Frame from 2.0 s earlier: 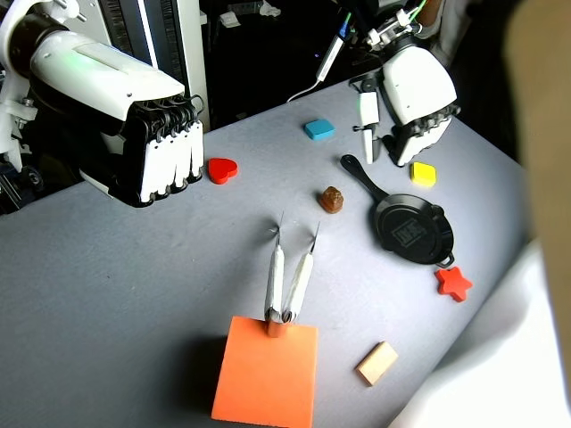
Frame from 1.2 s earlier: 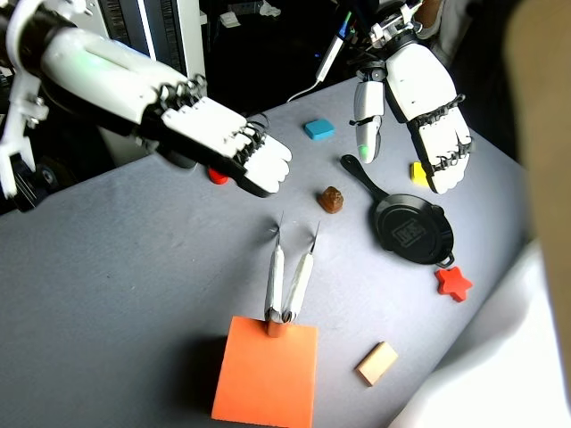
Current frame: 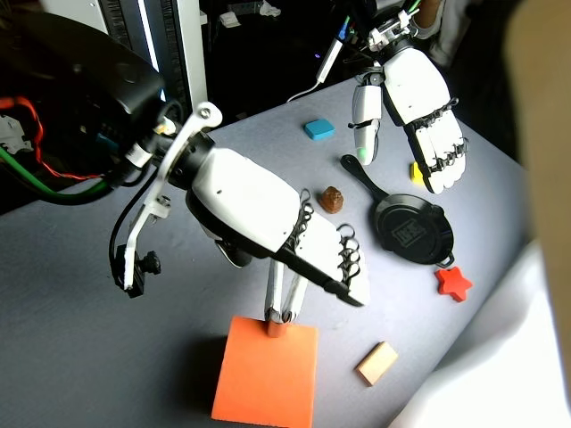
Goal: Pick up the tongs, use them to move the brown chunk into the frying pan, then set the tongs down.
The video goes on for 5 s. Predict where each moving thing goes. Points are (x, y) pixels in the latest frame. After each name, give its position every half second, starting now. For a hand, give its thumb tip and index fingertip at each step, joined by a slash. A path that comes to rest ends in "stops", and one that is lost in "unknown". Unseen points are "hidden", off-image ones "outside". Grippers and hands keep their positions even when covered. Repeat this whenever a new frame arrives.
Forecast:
orange box: (266, 372) (266, 372) (266, 372) (266, 372) (266, 372) (266, 372) (266, 372) (266, 372) (266, 372) (260, 374) (255, 376)
left robot hand: (243, 264)/(362, 266) (243, 254)/(366, 250) (238, 256)/(366, 251) (254, 197)/(389, 182) (223, 242)/(340, 253) (236, 269)/(345, 283) (248, 290)/(352, 305) (260, 279)/(359, 295) (262, 284)/(351, 299) (262, 285)/(332, 296) (262, 280)/(317, 289)

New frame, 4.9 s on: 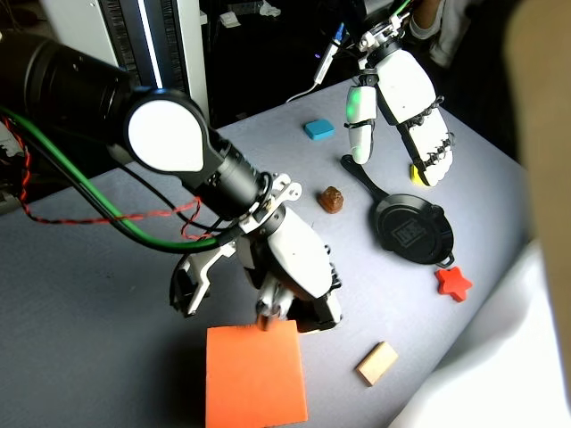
white-handled metal tongs: (285, 276) (291, 248) (298, 220) (305, 193) (312, 180) (312, 180) (311, 184) (307, 190) (304, 200) (301, 206) (297, 208)
left robot hand: (261, 286)/(317, 294) (266, 257)/(319, 269) (272, 229)/(322, 243) (277, 200)/(325, 218) (283, 188)/(329, 204) (284, 189)/(328, 205) (284, 192)/(327, 207) (280, 199)/(323, 213) (276, 209)/(319, 223) (273, 216)/(314, 229) (271, 218)/(306, 228)
right robot hand: (360, 162)/(430, 185) (374, 155)/(441, 169) (388, 147)/(453, 153) (402, 140)/(464, 137) (400, 138)/(461, 135) stops

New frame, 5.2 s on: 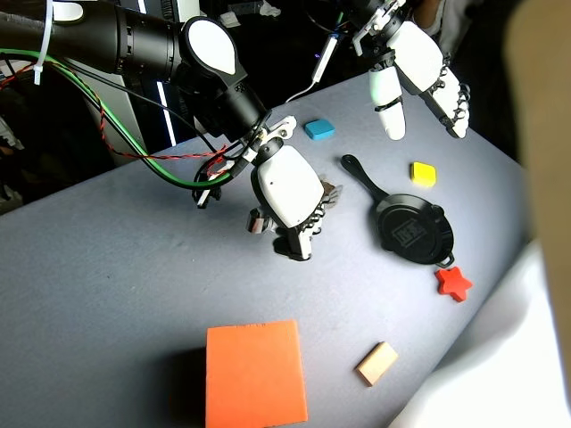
white-handled metal tongs: (296, 209) (294, 193) (334, 191) (354, 203) (354, 218) (356, 219) (354, 215) (302, 210) (286, 234) (282, 244) (277, 254)
brown chunk: (326, 194) (337, 198) (382, 197) (397, 205) (390, 216) (385, 210) hidden (387, 218) stops
left robot hand: (271, 218)/(302, 226) (271, 194)/(287, 207) (307, 191)/(325, 209) (331, 203)/(351, 222) (334, 218)/(357, 236) (337, 219)/(366, 242) (330, 215)/(370, 241) (266, 212)/(316, 239) (248, 237)/(303, 260) (245, 243)/(293, 257) (241, 249)/(282, 254)
right robot hand: (396, 139)/(459, 137) (395, 139)/(459, 137) (394, 140)/(458, 138) (394, 140)/(457, 139) (393, 141)/(456, 140) (393, 141)/(456, 140) (389, 144)/(453, 145) (374, 157)/(437, 172) (330, 167)/(393, 203) (336, 166)/(388, 197) (343, 166)/(383, 191)

